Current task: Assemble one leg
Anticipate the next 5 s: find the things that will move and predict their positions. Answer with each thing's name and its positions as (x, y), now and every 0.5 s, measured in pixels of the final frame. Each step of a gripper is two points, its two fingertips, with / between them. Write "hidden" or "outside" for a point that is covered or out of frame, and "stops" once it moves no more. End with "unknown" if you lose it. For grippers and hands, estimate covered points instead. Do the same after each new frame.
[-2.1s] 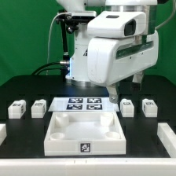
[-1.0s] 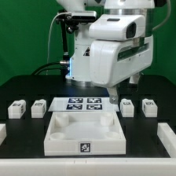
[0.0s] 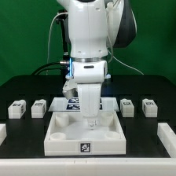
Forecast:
white square tabletop: (85, 133) (83, 135) (82, 135) (100, 139) (118, 143) (124, 143) (128, 143) stops
gripper: (91, 126)/(92, 116) (91, 123)/(91, 119) (91, 121)/(91, 120) (96, 122)/(96, 121) (123, 129)/(122, 128) (129, 129)/(128, 128) (130, 135)/(126, 123) (130, 136)/(126, 122) (135, 116)/(135, 105) (147, 106)/(163, 98) (148, 104)/(173, 101)

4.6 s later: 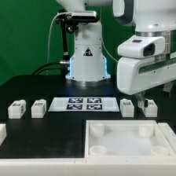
white table leg with tags: (150, 108) (150, 108) (150, 108) (150, 108) (150, 108) (150, 108) (150, 108) (149, 105) (146, 96) (145, 87) (150, 84)
gripper: (146, 106)/(164, 99) (149, 103)/(174, 100) (144, 102)/(169, 100) (143, 102)/(169, 101) (144, 105)/(168, 105) (143, 108)/(166, 108) (149, 108)/(160, 108) (149, 108)/(160, 108) (137, 82)/(149, 81) (140, 83)/(154, 81) (142, 70)/(157, 68)

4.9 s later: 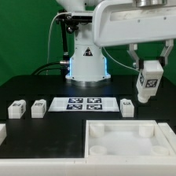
white table leg with tags: (149, 81) (154, 95) (159, 109) (165, 121) (165, 126) (164, 131) stops
gripper: (142, 68)/(158, 67) (140, 72)/(156, 70) (149, 94)/(165, 92) (156, 107)/(172, 105) (155, 111)/(171, 109) (153, 118)/(169, 115) (155, 119)/(171, 116) (145, 120)/outside (145, 120)/outside (142, 117)/outside (149, 126)/outside

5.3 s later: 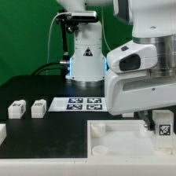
gripper: (149, 130)/outside (154, 128)/(172, 128) (155, 127)/(168, 132) (156, 126)/(161, 132) (154, 122)/outside (148, 126)/outside (154, 126)/outside (159, 125)/(171, 130) (162, 124)/(171, 131) (151, 122)/outside (145, 125)/outside

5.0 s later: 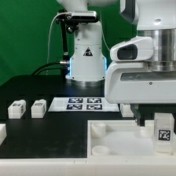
gripper: (145, 125)/outside (156, 124)/(173, 126) (157, 124)/(172, 127) (150, 122)/outside (145, 122)/outside (146, 127)/outside (151, 127)/(172, 124) (155, 125)/(172, 127) (157, 124)/(167, 130) (163, 123)/(166, 130) (157, 120)/outside

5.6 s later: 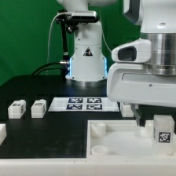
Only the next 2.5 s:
gripper: (146, 125)/outside (150, 128)/outside (157, 127)/(172, 131) (163, 125)/(165, 132) (163, 124)/(162, 131) (170, 115)/(172, 128)

